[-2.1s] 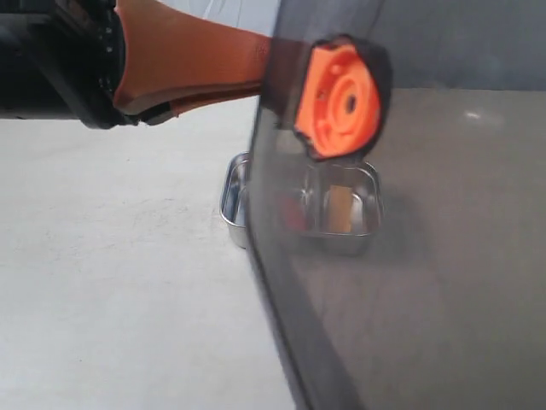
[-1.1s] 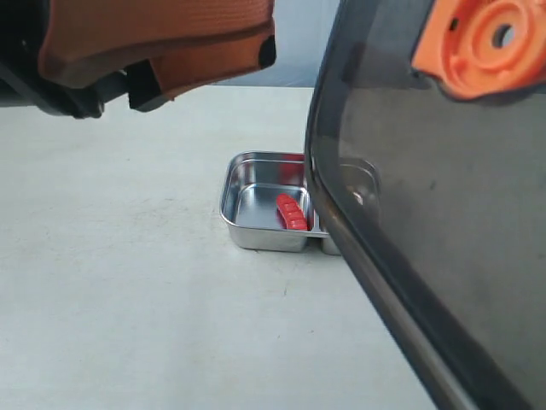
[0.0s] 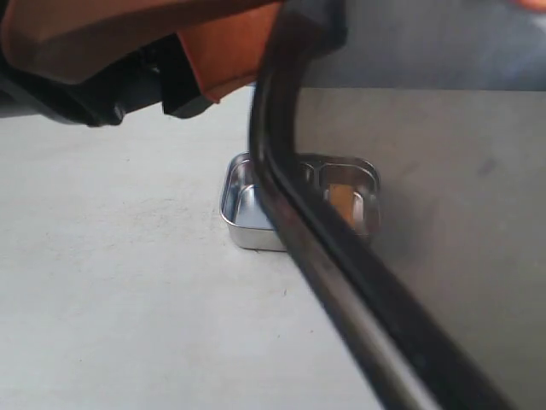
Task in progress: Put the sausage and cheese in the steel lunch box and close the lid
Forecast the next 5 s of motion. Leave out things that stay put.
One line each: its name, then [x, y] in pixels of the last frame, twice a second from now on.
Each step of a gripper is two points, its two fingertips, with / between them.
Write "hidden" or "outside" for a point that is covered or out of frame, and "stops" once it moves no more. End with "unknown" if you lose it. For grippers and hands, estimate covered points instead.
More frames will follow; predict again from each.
tinted lid with orange valve: [512, 128] [486, 128] [486, 124] [469, 120] [441, 120] [420, 117] [401, 113] [384, 99] [367, 77] [384, 30] [409, 21]
robot's left gripper: [330, 27]/outside [326, 5]/outside outside outside outside outside outside outside outside outside [189, 10]/[189, 10]
robot's right gripper: outside outside outside outside outside outside outside/[407, 376] outside/[386, 376] outside/[369, 317] [406, 39]/[387, 80] outside

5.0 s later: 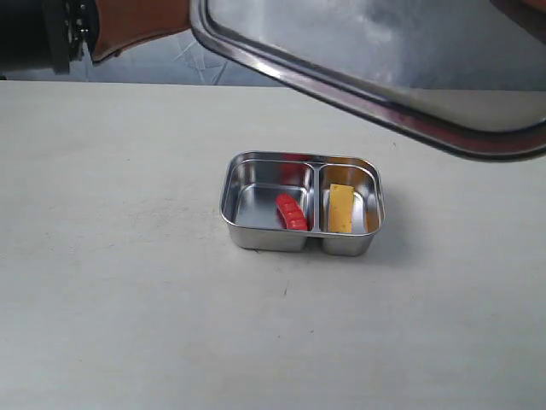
tinted lid with orange valve: [409, 21] [389, 90] [369, 132] [346, 109] [356, 121] [391, 135] [335, 148] [328, 143] [306, 152] [284, 164] [310, 148]
robot's left gripper: [189, 10]/[189, 10] outside [147, 29]/[147, 29] [150, 66]/[166, 49] [167, 77]/[179, 55] [167, 77]/[179, 55] [157, 72]/[173, 50] [168, 144]/[189, 127] [172, 148]/[190, 129] stops
robot's right gripper: outside [443, 4]/[447, 22] [394, 126]/[404, 134] [341, 99]/[357, 106] [394, 122]/[409, 126] [405, 105]/[416, 109] [368, 125]/[372, 131] [358, 129]/[361, 135] [318, 138]/[322, 144] [313, 145]/[317, 151] [353, 149]/[356, 156]

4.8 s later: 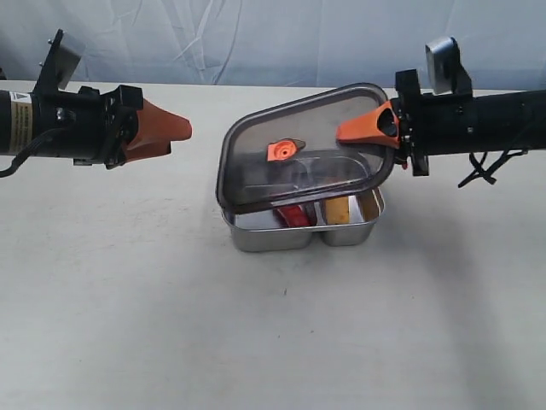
tinted lid with orange valve: [306, 149] [316, 146] [319, 158] [318, 169] [321, 157] [312, 161] [305, 161] [303, 162] [302, 167] [304, 170] [307, 184]
robot's left gripper: [173, 149]/[192, 132] [178, 147]/[195, 130] [178, 147]/[195, 130] [179, 149]/[196, 132] [173, 153]/[191, 136] [184, 171]/[200, 150] [190, 177]/[205, 155] [193, 175]/[209, 152] [208, 181]/[228, 157] stops
robot's right gripper: [338, 132]/[341, 139] [352, 139]/[355, 146] [349, 152]/[351, 159] [348, 151]/[351, 158] [351, 140]/[354, 147] [347, 140]/[350, 147] [329, 143]/[333, 149] [331, 150]/[335, 157] [332, 154]/[336, 161] [332, 155]/[336, 162] [329, 165]/[350, 191]

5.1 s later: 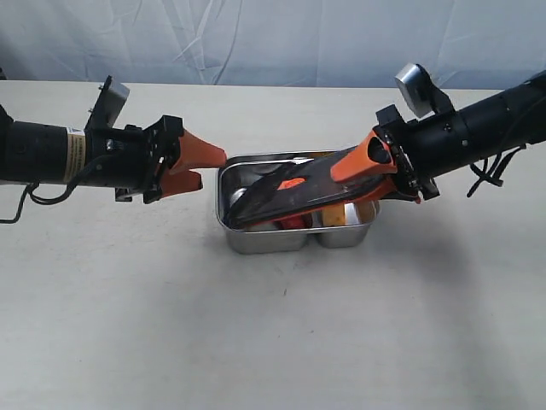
tinted lid with orange valve: [307, 187] [310, 153] [321, 128] [354, 132] [378, 156] [361, 176] [345, 191] [377, 175] [417, 163] [444, 203] [453, 224]
steel lunch box: [297, 202] [266, 199] [248, 198] [248, 198] [245, 197] [235, 195] [229, 193] [229, 193] [229, 193] [230, 193] [236, 196]
red sausage: [287, 214] [269, 211] [258, 210] [258, 210] [255, 209] [245, 207] [240, 205] [240, 205] [240, 205] [240, 205] [244, 208]
yellow cheese wedge: [333, 202] [295, 182] [273, 169] [273, 169] [269, 168] [257, 166] [251, 165] [251, 165] [251, 165] [252, 165] [265, 174]
robot's left gripper: [205, 184]/[226, 160] [209, 185]/[229, 157] [210, 191]/[230, 165] [188, 120]/[210, 98] [194, 148]/[220, 132] [233, 147]/[258, 134] [260, 160]/[285, 150] [256, 125]/[282, 115] [188, 110]/[218, 109] [183, 134]/[187, 132] [228, 142]/[229, 142]
robot's right gripper: [332, 171]/[350, 192] [339, 147]/[343, 153] [351, 138]/[355, 142] [385, 153]/[392, 155] [410, 192]/[419, 195] [364, 209]/[371, 214] [356, 200]/[363, 204] [397, 189]/[406, 191] [445, 183]/[455, 185] [472, 239]/[482, 237] [489, 266]/[498, 263]

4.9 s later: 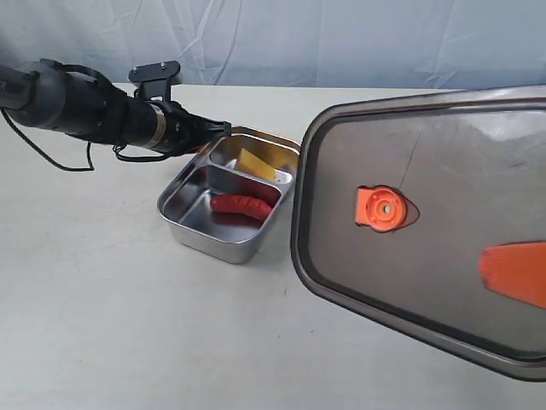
tinted lid with orange valve: [448, 220] [473, 237] [458, 208] [376, 149] [292, 131] [275, 139] [260, 164] [260, 171] [261, 179] [265, 187] [270, 194]
steel lunch box: [230, 194] [260, 206] stops
red sausage: [241, 206] [255, 215] stops
yellow cheese wedge: [255, 166] [307, 209] [311, 214] stops
robot's left gripper: [212, 146]/[213, 146] [290, 153]/[291, 153] [281, 117]/[282, 118] [198, 48]/[204, 42] [155, 79]/[160, 62] [158, 88]/[162, 70] [158, 87]/[161, 69] [158, 87]/[161, 69] [158, 87]/[161, 69] [158, 89]/[162, 71] [158, 92]/[162, 74]
robot's right gripper: [480, 260]/[490, 257] [509, 280]/[520, 277] [515, 243]/[527, 241] [405, 160]/[414, 164] [326, 134]/[331, 139] [309, 140]/[312, 146] [295, 163]/[299, 170] [297, 179]/[301, 186] [300, 181]/[304, 188] [301, 183]/[306, 191] [304, 190]/[324, 217]

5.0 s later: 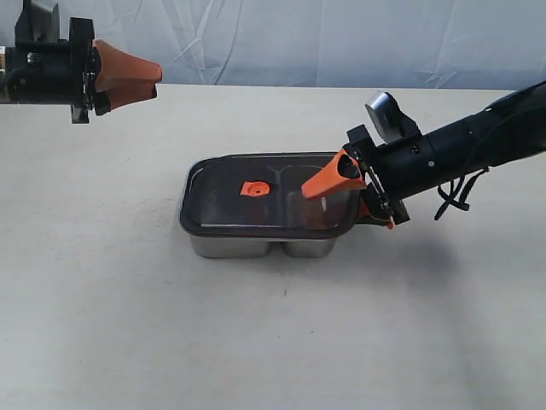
robot's left gripper: [158, 92]/[162, 74] [158, 97]/[163, 80] [158, 98]/[163, 81] [159, 108]/[164, 92] [163, 152]/[168, 134] [165, 168]/[169, 149] [187, 170]/[192, 152] [186, 181]/[193, 164] [187, 181]/[193, 163] [184, 189]/[191, 173] [170, 191]/[181, 165]
robot's right gripper: [304, 190]/[324, 217] [332, 189]/[355, 216] [352, 212]/[368, 224] [355, 213]/[370, 224] [348, 198]/[351, 201] [348, 197]/[351, 200] [353, 201]/[356, 204] [363, 201]/[366, 203] [362, 199]/[365, 200] [354, 195]/[357, 197] [338, 195]/[338, 195]

